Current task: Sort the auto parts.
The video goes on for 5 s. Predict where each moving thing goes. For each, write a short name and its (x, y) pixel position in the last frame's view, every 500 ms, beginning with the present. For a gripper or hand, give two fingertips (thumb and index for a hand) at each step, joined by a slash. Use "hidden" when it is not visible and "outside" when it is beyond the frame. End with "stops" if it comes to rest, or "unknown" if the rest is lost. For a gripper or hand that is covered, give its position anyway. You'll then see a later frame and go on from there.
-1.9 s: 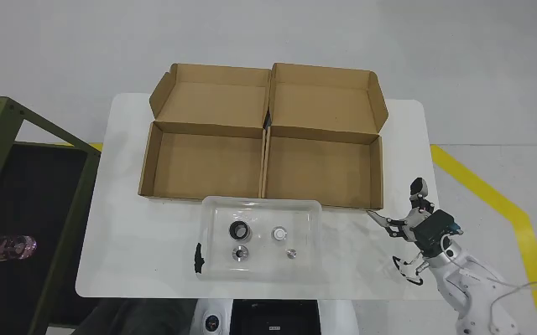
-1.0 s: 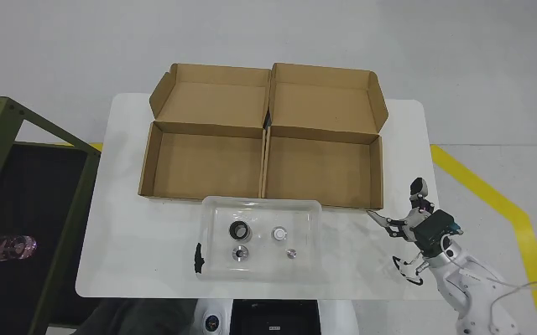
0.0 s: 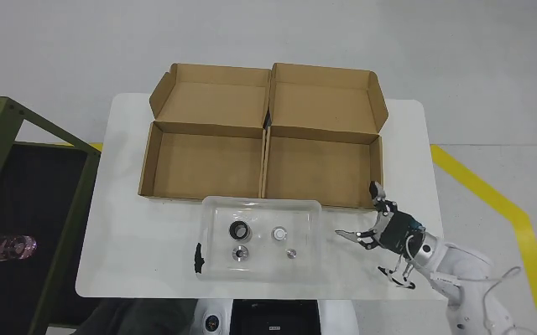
white plastic bottle: (279, 234) (279, 234) (279, 234) (279, 234) (279, 234) (278, 234) (271, 236) (274, 218) (282, 187) (287, 161) (288, 153)
robot's right gripper: (335, 235)/(366, 183) (304, 258)/(321, 196) (281, 270)/(288, 206) (274, 270)/(279, 210) (273, 257)/(278, 214) (268, 244)/(270, 228) (260, 248)/(260, 230) (267, 229)/(270, 210) (276, 198)/(281, 180) (280, 161)/(286, 148) (281, 154)/(287, 142)

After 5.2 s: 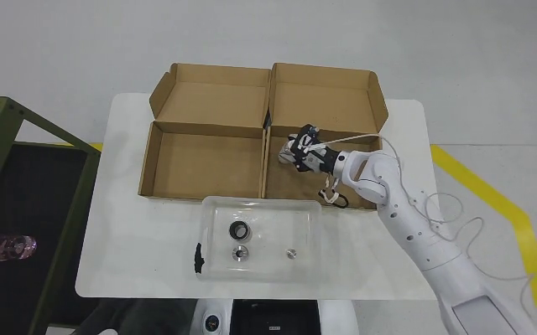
small silver-capped bottle: (291, 253) (291, 253) (291, 253) (291, 253) hidden hidden (291, 253) (291, 253) (290, 252) (282, 249) (271, 236)
robot's right gripper: (281, 154)/(287, 143) (273, 171)/(293, 132) (278, 193)/(299, 139) (282, 229)/(298, 170) (286, 264)/(291, 204) (287, 273)/(290, 215) (289, 272)/(290, 216) (288, 266)/(288, 228) (286, 257)/(286, 244) (277, 253)/(277, 247) (260, 241)/(260, 234)

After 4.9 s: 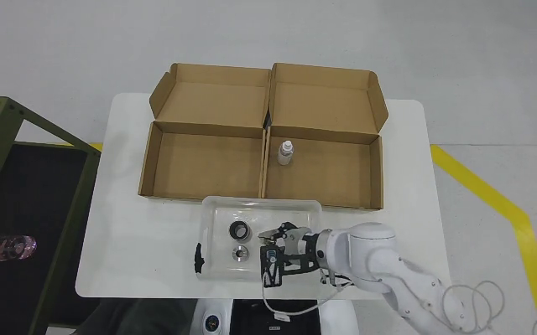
small silver-capped bottle: (271, 241) (269, 216) (285, 190) (297, 168) (307, 157) (309, 157) hidden hidden (309, 158) stops
robot's right gripper: (263, 245)/(263, 238) (263, 220)/(265, 213) (281, 194)/(283, 186) (294, 166)/(297, 160) (303, 158)/(306, 152) (306, 159)/(309, 154) (304, 162)/(307, 155) (294, 178)/(315, 135) (286, 197)/(309, 143) (264, 236)/(278, 175) (247, 256)/(254, 193)

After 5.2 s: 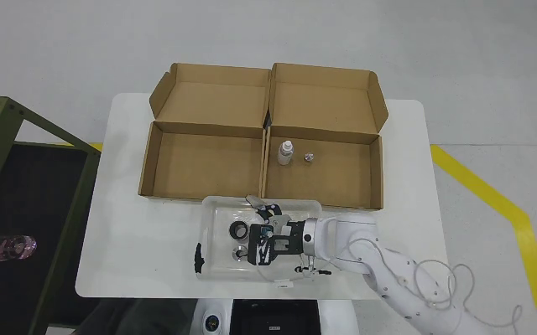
black cylindrical sleeve: (239, 231) (239, 231) (239, 231) (239, 231) (238, 229) (235, 225) (233, 222) (230, 219) (230, 192) (230, 165) (234, 143)
robot's right gripper: (241, 262)/(247, 199) (233, 267)/(236, 206) (231, 256)/(235, 208) (233, 246)/(236, 211) (232, 242)/(235, 215) (228, 243)/(229, 219) (224, 243)/(226, 216) (223, 233)/(226, 205) (221, 208)/(227, 180) (220, 177)/(229, 153) (224, 155)/(235, 133)

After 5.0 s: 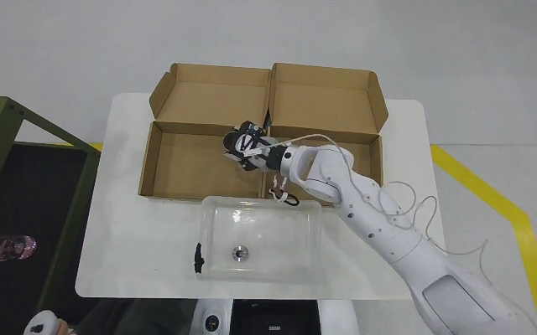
black cylindrical sleeve: (234, 143) (237, 145) (240, 148) stops
silver metal flange: (240, 253) (240, 253) (240, 253) (240, 253) (240, 253) (240, 253) (240, 253) (240, 253) (240, 253) (239, 252) (232, 245)
human hand: (61, 321)/(21, 333) (74, 312)/(32, 326) (80, 311)/(40, 325) (70, 318)/(34, 329) (53, 327)/(20, 333) outside outside outside outside outside outside
robot's right gripper: (224, 155)/(235, 133) (227, 153)/(237, 134) (230, 156)/(240, 137) (226, 160)/(242, 131) (213, 167)/(223, 138) (215, 224)/(221, 179) (228, 265)/(227, 225) (234, 268)/(232, 229) (239, 270)/(235, 233) (236, 260)/(234, 242) (225, 257)/(223, 241)

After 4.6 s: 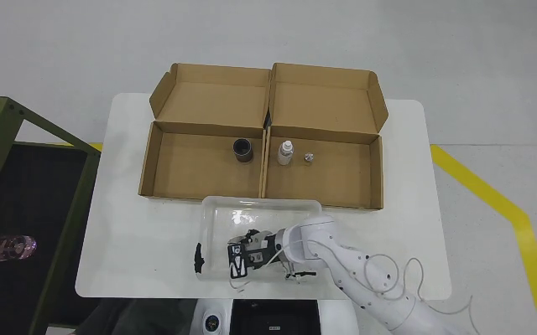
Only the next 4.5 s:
silver metal flange: (239, 252) (231, 243) (224, 231) (225, 207) (227, 184) (229, 170) stops
human hand: outside outside outside outside outside outside (57, 322)/(24, 333) (65, 318)/(31, 333) (68, 318)/(35, 333) (64, 321)/(32, 333)
robot's right gripper: (234, 259)/(232, 244) (222, 256)/(221, 239) (219, 243)/(219, 224) (219, 221)/(220, 202) (218, 189)/(221, 172) (221, 176)/(224, 161) (224, 176)/(227, 162) (228, 177)/(230, 164) (231, 179)/(234, 166) (231, 182)/(234, 165)

